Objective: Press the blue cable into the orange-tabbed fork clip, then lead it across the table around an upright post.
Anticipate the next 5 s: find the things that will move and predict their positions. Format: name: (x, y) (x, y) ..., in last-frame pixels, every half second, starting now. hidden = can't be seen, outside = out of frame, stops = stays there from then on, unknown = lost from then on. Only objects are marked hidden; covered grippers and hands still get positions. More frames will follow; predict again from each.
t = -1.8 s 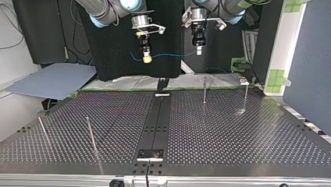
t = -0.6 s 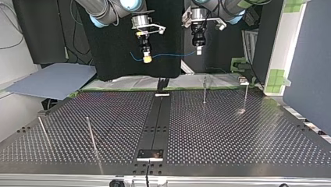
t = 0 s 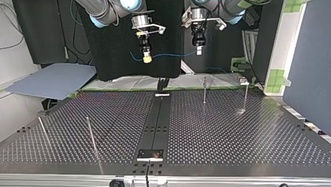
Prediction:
blue cable: (177, 55) (177, 55) (177, 55) (177, 55) (177, 55) (177, 55) (177, 55) (177, 53) (179, 54) (180, 50) (182, 50)
robot's left gripper: (199, 54) (199, 54) (199, 54) (199, 54) (199, 54) (199, 54) (199, 54) (200, 52) (200, 52) (200, 52) (207, 49)
robot's right gripper: (148, 59) (148, 59) (148, 59) (148, 59) (148, 59) (148, 59) (148, 59) (148, 59) (152, 57) (153, 51) (153, 55)

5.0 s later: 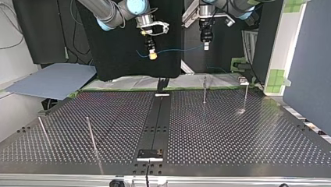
blue cable: (182, 50) (184, 57) (186, 63) (188, 63) (189, 68) (189, 70) (189, 73) (189, 74) (190, 75) (191, 76) (191, 78)
robot's left gripper: (207, 49) (216, 58) (214, 60) (213, 59) (211, 67) (211, 66) (210, 70) (211, 75) (215, 76) (216, 79) (217, 82)
robot's right gripper: (153, 55) (151, 62) (155, 66) (160, 67) (162, 70) (161, 77) (161, 76) (160, 79) (163, 79) stops

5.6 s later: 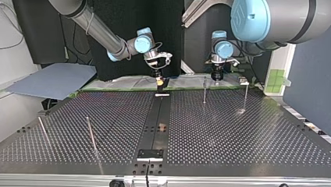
robot's left gripper: (217, 85) (219, 89) (220, 91) (220, 87) (216, 82) (211, 77) (210, 67) (210, 70) stops
robot's right gripper: (161, 81) (157, 83) (154, 86) stops

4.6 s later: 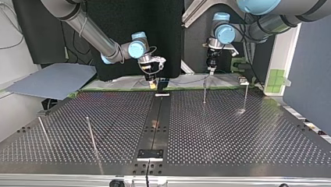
robot's left gripper: (211, 72) (209, 72) (204, 74) (201, 80) (199, 79) (198, 77) (194, 80) (195, 84) stops

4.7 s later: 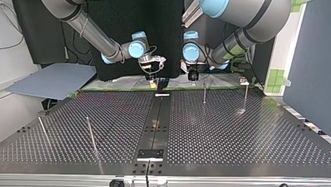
blue cable: (185, 83) (184, 84) (184, 86) (183, 90) (180, 94) (176, 100) (171, 109) (166, 117) (161, 124) (154, 129) (145, 135)
robot's left gripper: (194, 85) (193, 85) (190, 88) (185, 92) (181, 98) (178, 104) (175, 114) (171, 120) (164, 127) (159, 133) (151, 140)
robot's right gripper: (154, 84) (154, 84) (152, 87) (149, 93) (145, 101) (138, 111) (124, 119) (118, 122) (111, 128) (93, 133) (75, 136)

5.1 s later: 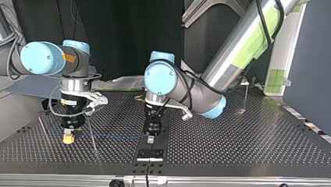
blue cable: (143, 136) (134, 140) (128, 141) (125, 141) (125, 138) (128, 133) (131, 129) (132, 128) (133, 126) stops
robot's left gripper: (151, 142) (142, 146) (130, 144) (131, 145) (128, 142) (129, 137) (132, 133) (134, 133) (132, 131) (134, 129) (137, 129)
robot's right gripper: (72, 136) (60, 137) (48, 137) (42, 136) (53, 131) (64, 126) (70, 122) (74, 120) (75, 119) (77, 116) (83, 108)

